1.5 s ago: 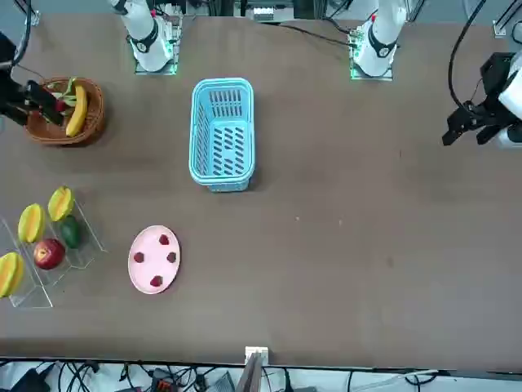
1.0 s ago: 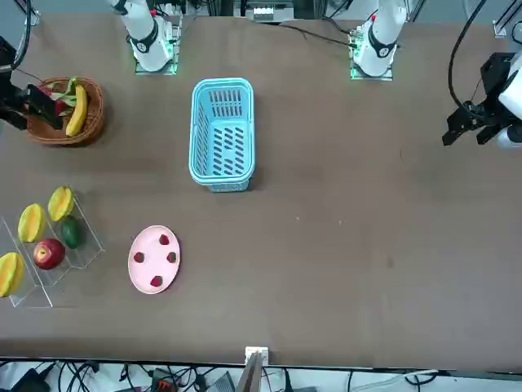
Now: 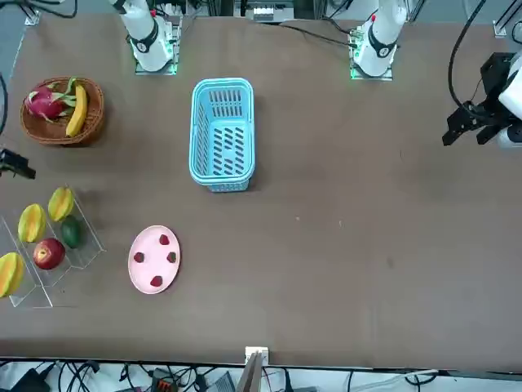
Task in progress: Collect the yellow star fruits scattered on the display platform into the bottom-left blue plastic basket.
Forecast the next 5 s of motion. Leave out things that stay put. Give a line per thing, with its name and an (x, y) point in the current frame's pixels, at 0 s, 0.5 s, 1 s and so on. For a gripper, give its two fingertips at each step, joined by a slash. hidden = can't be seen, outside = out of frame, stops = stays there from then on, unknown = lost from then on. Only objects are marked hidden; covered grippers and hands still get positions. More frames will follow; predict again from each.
left gripper: (35, 176)/(2, 176) (25, 203)/(1, 204) (15, 229)/(1, 232) (9, 251)/(1, 255) (13, 261)/(2, 265) (15, 265)/(2, 269) (15, 267)/(2, 271) (16, 270)/(3, 274) (16, 272)/(3, 276) (14, 274)/(3, 278) (8, 275)/(2, 279)

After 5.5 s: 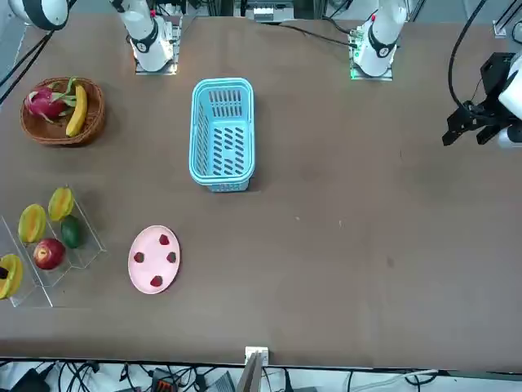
yellow star fruit: (9, 277) (15, 256) (22, 229) (78, 186) (155, 151) (205, 139) (221, 138) (229, 131) stops
left gripper: (7, 274)/(2, 278) (15, 256)/(8, 261) (24, 229)/(16, 234) (78, 190)/(72, 192) (158, 151)/(150, 153) (209, 131)/(198, 134) (198, 134)/(184, 134) (157, 148)/(139, 140) (62, 158)/(45, 153) (30, 192)/(15, 190) (32, 201)/(18, 201)

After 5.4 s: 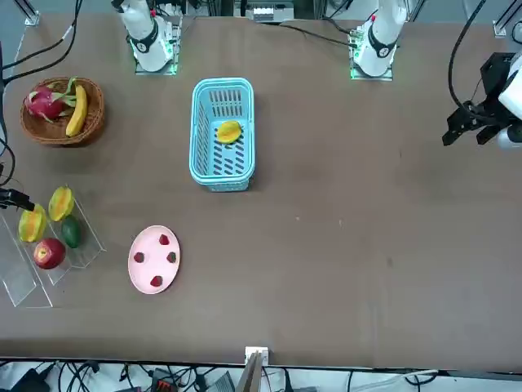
yellow star fruit: (32, 223) (32, 223) (32, 223) (32, 223) (32, 223) (34, 222) (35, 222) (48, 205) (108, 171) (179, 145) (211, 135)
left gripper: (34, 207)/(20, 209) (36, 217)/(23, 216) (37, 226)/(25, 222) (38, 228)/(26, 224) (39, 228)/(28, 224) (38, 225)/(29, 222) (37, 225)/(29, 221) (49, 208)/(42, 206) (109, 176)/(102, 172) (184, 148)/(175, 145) (219, 133)/(207, 133)

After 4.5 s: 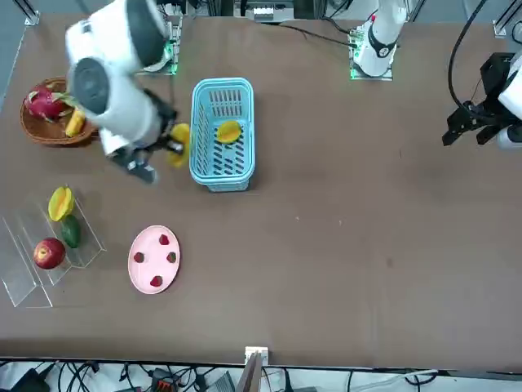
yellow star fruit: (179, 145) (211, 135) (223, 150) (235, 166) stops
left gripper: (184, 148)/(175, 145) (219, 133)/(207, 133) (179, 147)/(164, 145) (139, 162)/(122, 156) (87, 176)/(70, 172) (60, 191)/(45, 188) (57, 201)/(44, 197) (53, 198)/(40, 195) (60, 192)/(47, 191) (62, 196)/(51, 195) (65, 201)/(55, 200)

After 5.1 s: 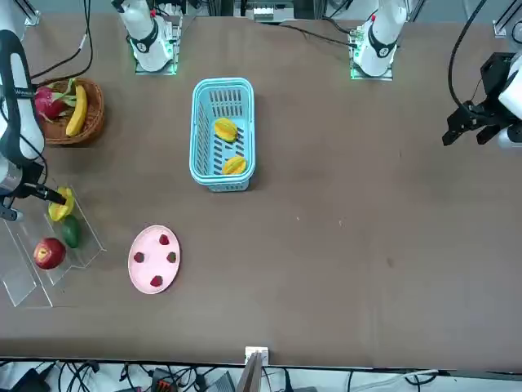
yellow star fruit: (61, 203) (58, 201) (54, 198) (68, 181) (98, 151) (177, 118) (210, 118) (218, 127) (219, 140) (220, 153) (220, 156)
left gripper: (65, 202)/(55, 201) (61, 200)/(52, 199) (56, 198)/(48, 196) (69, 182)/(62, 180) (100, 152)/(92, 148) (182, 113)/(172, 113) (216, 109)/(204, 113) (200, 112)/(183, 114) (166, 116)/(144, 115) (132, 120)/(105, 117) (104, 107)/(74, 105)

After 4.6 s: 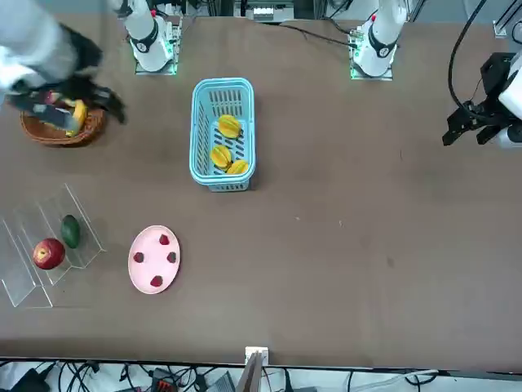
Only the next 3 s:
left gripper: (123, 121)/(95, 117) (98, 103)/(67, 102) (73, 85)/(39, 87) (78, 97)/(43, 100) (83, 113)/(49, 115) (84, 116)/(49, 119) (85, 118)/(50, 121)

